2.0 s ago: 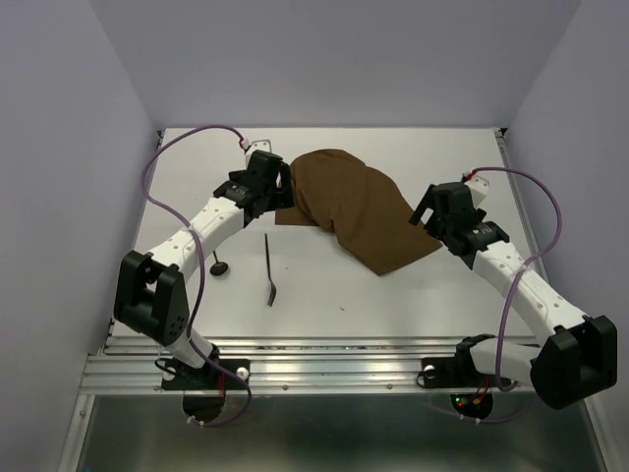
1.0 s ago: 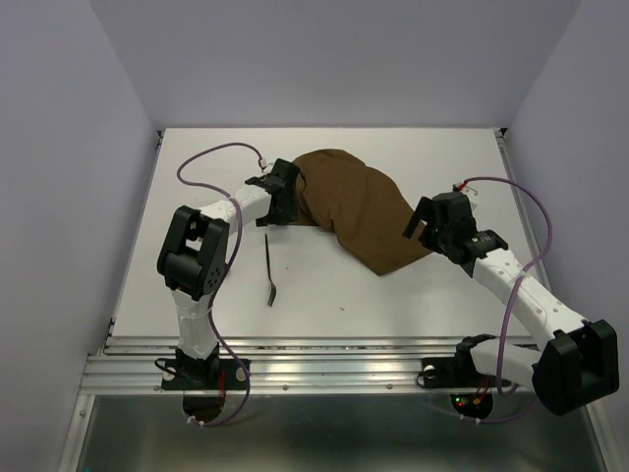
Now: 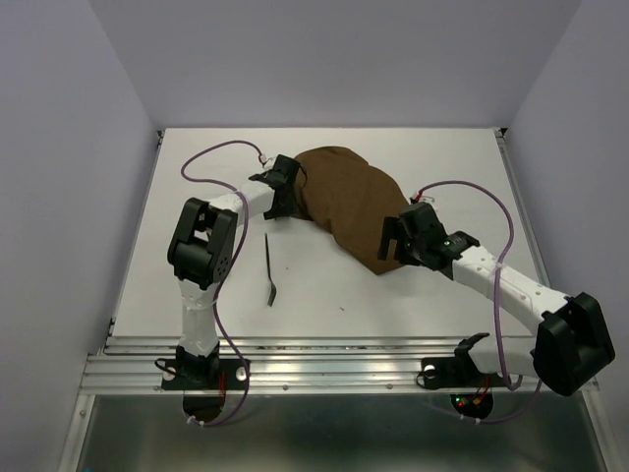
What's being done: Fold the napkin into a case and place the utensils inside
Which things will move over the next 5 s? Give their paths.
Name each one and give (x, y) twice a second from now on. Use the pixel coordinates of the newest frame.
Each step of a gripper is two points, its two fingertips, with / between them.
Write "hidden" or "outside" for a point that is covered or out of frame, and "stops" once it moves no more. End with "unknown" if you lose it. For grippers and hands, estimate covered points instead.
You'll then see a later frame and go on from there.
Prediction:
brown cloth napkin: (356, 205) (355, 205) (355, 205) (354, 203) (341, 194) (364, 193) (354, 195) stops
robot's left gripper: (275, 216)/(289, 213) (263, 212)/(283, 206) (274, 209)/(274, 209) (278, 210)/(278, 210) (278, 191)/(278, 191) stops
robot's right gripper: (381, 250)/(413, 255) (376, 249)/(408, 253) (363, 261)/(392, 260) (377, 265)/(377, 265) (396, 195)/(396, 195) (416, 156)/(440, 160) (411, 210)/(435, 216) (403, 222)/(422, 227) (409, 214)/(409, 214) (402, 194)/(425, 202) (402, 213)/(425, 220)

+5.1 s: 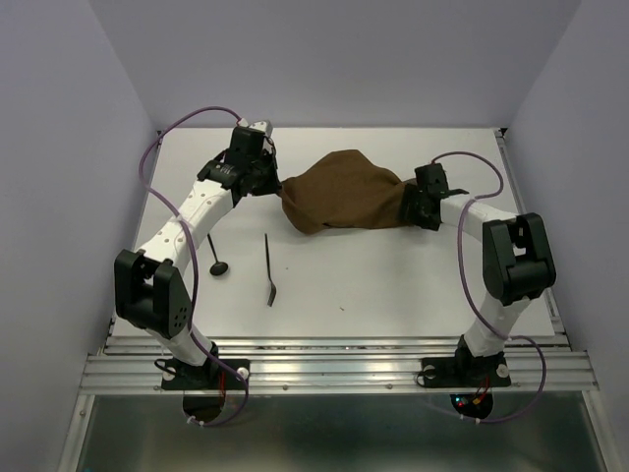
brown cloth napkin: (354, 195) (360, 195) (386, 173) (366, 192) (357, 202) (357, 201) (357, 200) (358, 200) (359, 199) (380, 179) (395, 151)
robot's left gripper: (280, 187)/(280, 187) (273, 181)/(273, 181) (256, 152)/(256, 152) (283, 206)/(283, 206) (283, 205)/(283, 205) (282, 205)/(282, 205) (281, 205)/(281, 205) (281, 205)/(281, 205) (281, 205)/(281, 205) (272, 140)/(272, 140) (250, 91)/(250, 91)
robot's right gripper: (402, 219)/(422, 225) (423, 177)/(423, 177) (444, 130)/(444, 130) (422, 212)/(438, 216) (410, 220)/(427, 228) (413, 218)/(420, 223) (414, 214)/(427, 222) (421, 218)/(428, 222) (425, 215)/(425, 215) (457, 142)/(457, 142) (537, 93)/(537, 93)

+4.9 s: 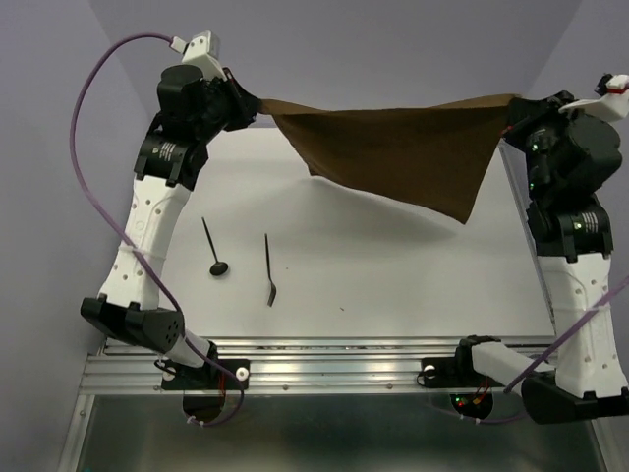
brown cloth napkin: (399, 148) (380, 161) (389, 231) (374, 257) (369, 229) (364, 217) (362, 228) (361, 238) (362, 241) (363, 244) (364, 246)
robot's left gripper: (258, 100)/(258, 100) (205, 97)/(205, 97) (252, 125)/(252, 125) (289, 176)/(289, 176) (292, 143)/(292, 143) (291, 134)/(291, 134) (281, 164)/(281, 164) (271, 215)/(271, 215) (274, 231)/(274, 231) (275, 230)/(275, 230) (281, 259)/(281, 259)
robot's right gripper: (520, 97)/(520, 97) (585, 105)/(585, 105) (550, 122)/(550, 122) (456, 173)/(456, 173) (440, 151)/(440, 151) (446, 143)/(446, 143) (444, 183)/(444, 183) (442, 241)/(442, 241) (446, 255)/(446, 255) (454, 250)/(454, 250) (447, 274)/(447, 274)

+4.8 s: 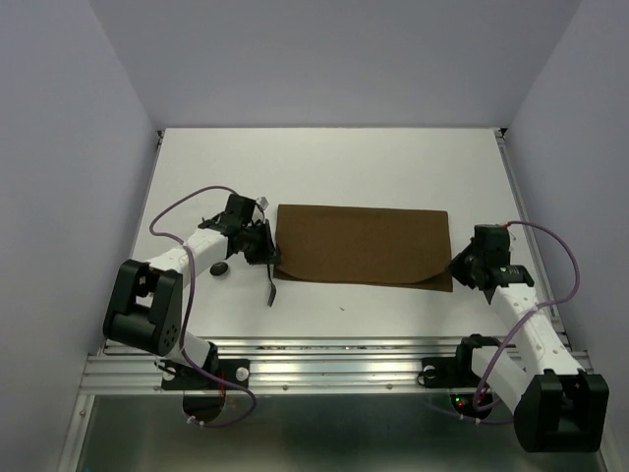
robot's left gripper: (280, 260)/(280, 260) (280, 258)/(280, 258) (276, 256)/(276, 256) (276, 253)/(276, 253) (268, 252)/(282, 248) (292, 219)/(300, 217) (295, 228)/(303, 226) (296, 232)/(305, 229) (325, 220)/(333, 218) stops
robot's right gripper: (449, 268)/(449, 268) (447, 273)/(447, 273) (452, 269)/(452, 269) (450, 271)/(450, 271) (440, 273)/(456, 293) (440, 258)/(443, 261) (439, 257)/(442, 260) (430, 236)/(433, 238) (369, 208)/(369, 208) (369, 211)/(369, 211) (423, 212)/(423, 212)

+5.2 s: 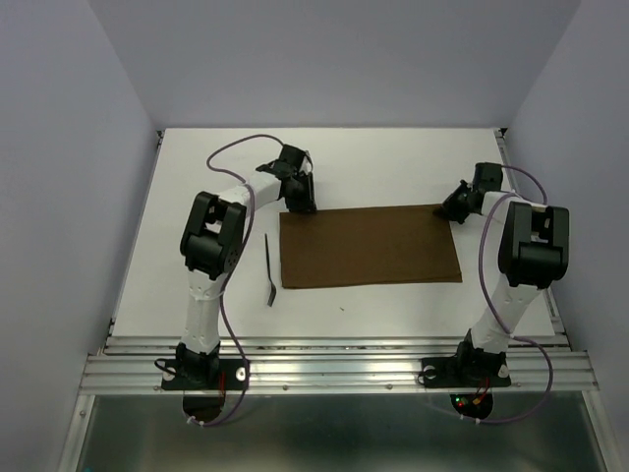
brown cloth napkin: (369, 246) (370, 246) (370, 246) (371, 246) (371, 246) (371, 246) (368, 245) (368, 245) (363, 245) (343, 246) (335, 245)
robot's left gripper: (308, 211)/(315, 210) (274, 212)/(281, 210) (274, 199)/(282, 197) (286, 218)/(294, 217) (287, 216)/(294, 214) (283, 201)/(291, 199) (269, 229)/(277, 227) (275, 238)/(282, 236) (291, 236)/(298, 234) (292, 235)/(299, 234) (297, 236)/(304, 234)
robot's right gripper: (436, 213)/(436, 213) (438, 213)/(438, 213) (445, 204)/(446, 204) (452, 210)/(455, 213) (448, 234)/(467, 245) (448, 246)/(456, 249) (447, 245)/(447, 245) (452, 238)/(452, 238) (430, 225)/(430, 225) (350, 224)/(350, 224) (321, 229)/(321, 229)

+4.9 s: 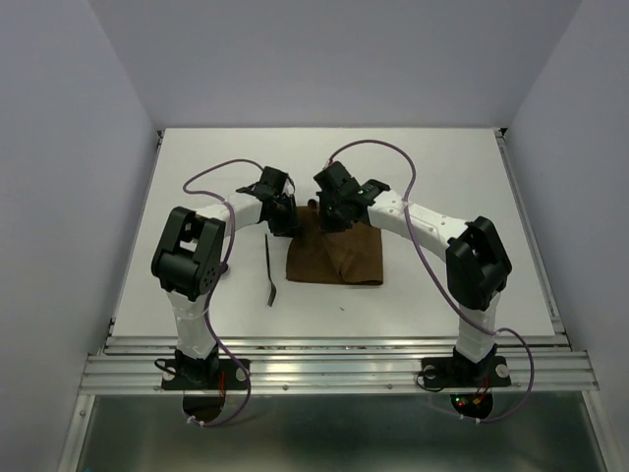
robot's left gripper: (294, 236)/(301, 234) (303, 240)/(310, 238) (285, 243)/(288, 242) (284, 244)/(293, 242) (313, 245)/(323, 243) (293, 244)/(314, 242) (283, 246)/(300, 244) (285, 247)/(300, 244) stops
robot's right gripper: (323, 229)/(323, 229) (318, 228)/(318, 228) (316, 227)/(316, 227) (318, 227)/(318, 227) (335, 225)/(335, 225) (337, 225)/(337, 225) (335, 227)/(335, 227) (328, 226)/(328, 226) (316, 236)/(316, 236) (309, 234)/(309, 234) (299, 231)/(299, 231)

